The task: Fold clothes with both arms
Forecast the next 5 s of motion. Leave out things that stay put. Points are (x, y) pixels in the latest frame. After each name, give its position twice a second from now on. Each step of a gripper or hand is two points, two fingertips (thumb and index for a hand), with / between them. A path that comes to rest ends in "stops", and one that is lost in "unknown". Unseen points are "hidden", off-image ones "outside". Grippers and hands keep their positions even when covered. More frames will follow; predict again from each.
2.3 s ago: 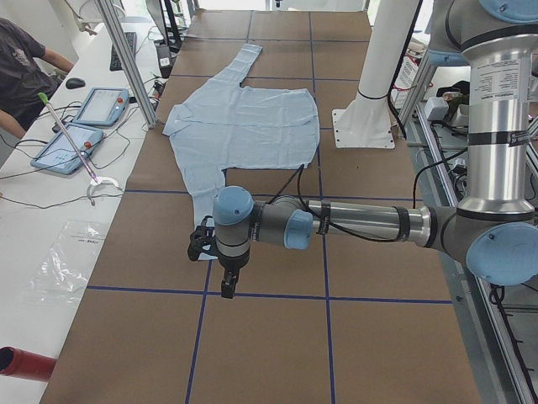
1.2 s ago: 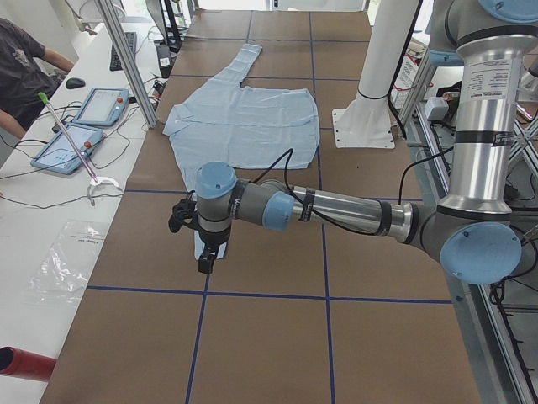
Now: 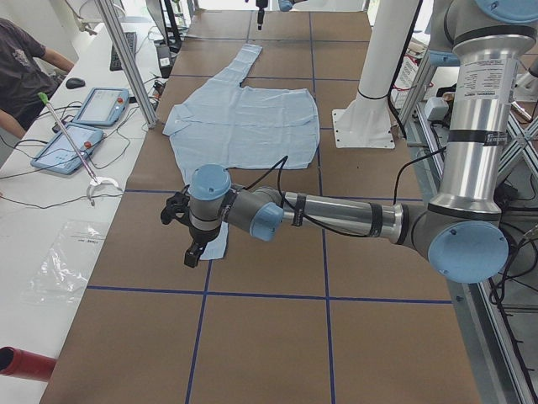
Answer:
robot's left gripper: (194, 263)/(209, 238) (194, 264)/(209, 240) (193, 270)/(208, 245) (192, 273)/(208, 248) (192, 273)/(207, 248) (192, 273)/(207, 248) (191, 272)/(206, 247) (190, 271)/(206, 246) (190, 271)/(206, 246) (191, 276)/(206, 250) (192, 282)/(207, 257)
robot's right gripper: (261, 30)/(262, 25) (258, 41)/(259, 34) (258, 47)/(260, 40) (260, 49)/(261, 42) (259, 49)/(260, 45) (258, 49)/(258, 46) (258, 49)/(258, 48) (256, 49)/(256, 48) (251, 45)/(251, 45) (238, 47)/(238, 47) (223, 64)/(223, 64)

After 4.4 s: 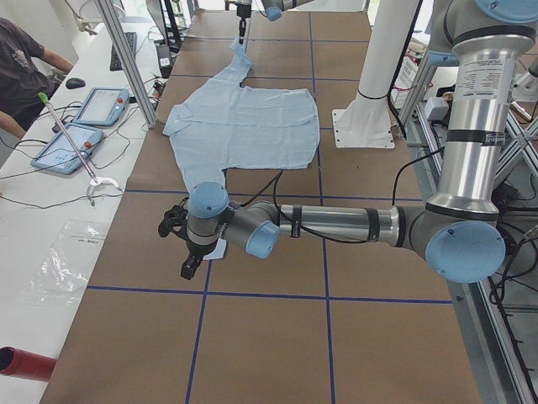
robot's left gripper: (191, 274)/(206, 249) (191, 281)/(207, 255) (192, 285)/(207, 259) (193, 287)/(208, 261) (192, 286)/(207, 261) (190, 286)/(205, 260) (188, 285)/(201, 258) (203, 264)/(208, 239) (218, 255)/(218, 232) (219, 258)/(218, 239) (220, 261)/(220, 246)
robot's right gripper: (242, 45)/(242, 45) (227, 59)/(227, 59) (212, 82)/(212, 82) (212, 107)/(212, 106) (215, 123)/(215, 123) (216, 132)/(215, 130) (217, 134)/(216, 125) (219, 116)/(221, 105) (223, 93)/(224, 81) (231, 78)/(230, 67) (235, 76)/(234, 65)

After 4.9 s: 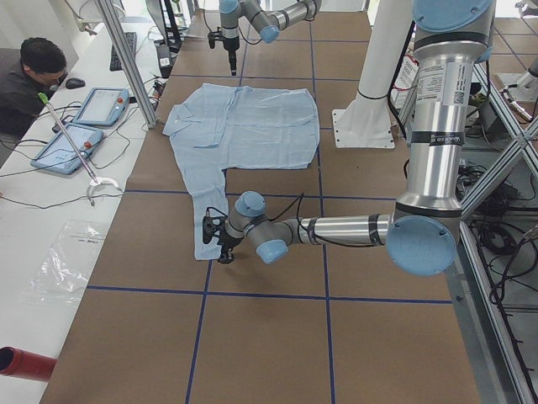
light blue long-sleeved shirt: (236, 139) (236, 139) (236, 139) (236, 138) (237, 137) (237, 136) (239, 133) (240, 130) (242, 128) stops
human hand (as seen in image) on the left: outside outside (36, 114)/(39, 120) (37, 112)/(39, 118) (37, 109)/(41, 114) (37, 105)/(42, 110) (33, 105)/(37, 111) stops
robot's left gripper: (220, 261)/(220, 245) (222, 261)/(222, 248) (222, 258)/(222, 251) (222, 253)/(222, 253) (221, 239)/(221, 239) (214, 196)/(214, 196) (214, 145)/(214, 145) (218, 102)/(218, 102) (216, 79)/(216, 79) (207, 77)/(207, 77) (201, 68)/(201, 68)
robot's right gripper: (235, 76)/(234, 65) (235, 76)/(234, 65) (235, 75)/(234, 65) (235, 75)/(234, 65) (237, 74)/(236, 63) (242, 67)/(240, 57) (246, 60)/(243, 50) (252, 59)/(248, 50) stops

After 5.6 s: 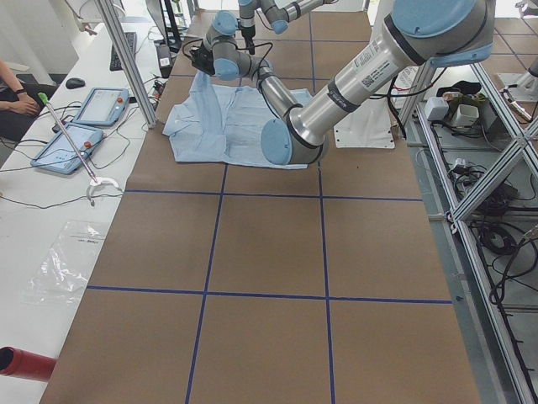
robot's left gripper: (201, 68)/(201, 68) (217, 85)/(217, 85) (240, 93)/(239, 92) (251, 97)/(242, 84) (244, 99)/(235, 83) (233, 105)/(225, 88) (230, 105)/(223, 88) (231, 102)/(225, 85) (230, 105)/(224, 88) stops

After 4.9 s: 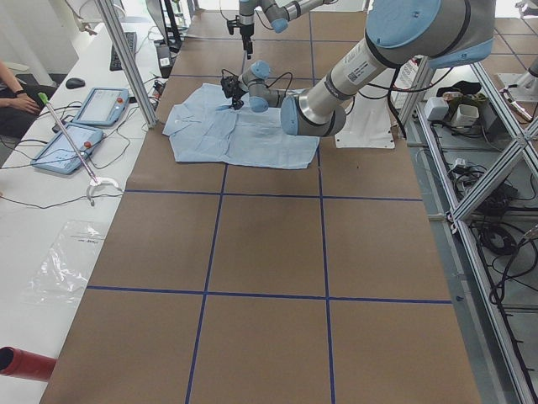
robot's left gripper: (230, 108)/(224, 91) (231, 104)/(225, 87) (231, 87)/(226, 69) (229, 86)/(225, 67) (243, 108)/(241, 89) (256, 128)/(255, 108) (259, 132)/(257, 111) (259, 131)/(258, 111) (259, 132)/(258, 112) (261, 133)/(259, 112) (275, 150)/(273, 130)
robot's right gripper: (249, 60)/(246, 51) (249, 60)/(246, 51) (249, 60)/(246, 51) (246, 58)/(243, 50) (243, 66)/(241, 58) (236, 88)/(235, 78) (225, 102)/(223, 91) (227, 106)/(225, 94) (224, 98)/(221, 85) (238, 83)/(234, 72) (270, 73)/(269, 65)

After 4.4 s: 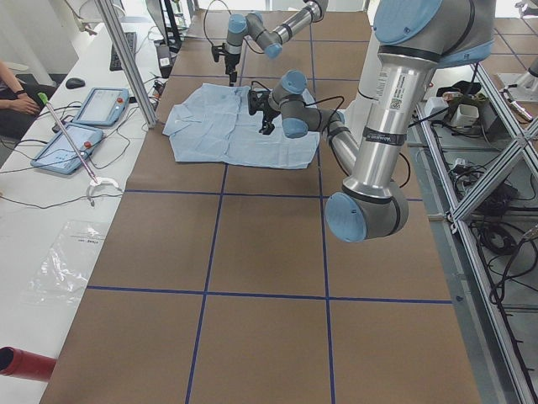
robot's left gripper: (260, 132)/(259, 112) (270, 145)/(268, 126) (290, 158)/(288, 139) (294, 159)/(292, 140) (294, 160)/(292, 141) (294, 162)/(292, 143) stops
robot's right gripper: (231, 87)/(228, 76) (261, 73)/(260, 64) (295, 84)/(295, 75) (307, 92)/(306, 83) (306, 93)/(306, 85) (304, 93)/(304, 85) (302, 96)/(302, 88) (302, 96)/(302, 89) (302, 96)/(302, 90) (302, 93)/(302, 93) (302, 91)/(302, 91)

